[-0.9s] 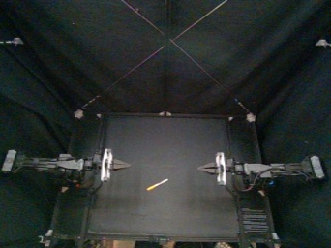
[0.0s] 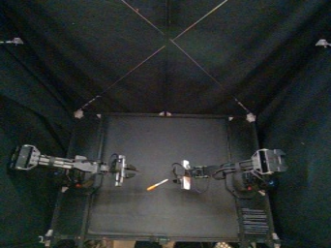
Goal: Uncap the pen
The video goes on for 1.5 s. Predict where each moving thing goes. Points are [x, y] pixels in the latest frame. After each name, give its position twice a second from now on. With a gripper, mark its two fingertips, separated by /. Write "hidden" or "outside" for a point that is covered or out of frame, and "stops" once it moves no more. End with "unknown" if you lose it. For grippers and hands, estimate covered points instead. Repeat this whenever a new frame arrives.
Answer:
white pen with orange cap: [158, 185] [158, 185] [158, 178] [160, 174]
robot's left gripper: [139, 170]/[137, 179] [138, 170]/[137, 179] [146, 167]/[146, 179] [151, 168]/[150, 180]
robot's right gripper: [175, 187]/[174, 176] [168, 188]/[167, 178] [169, 179]/[169, 174] [170, 178]/[170, 173]

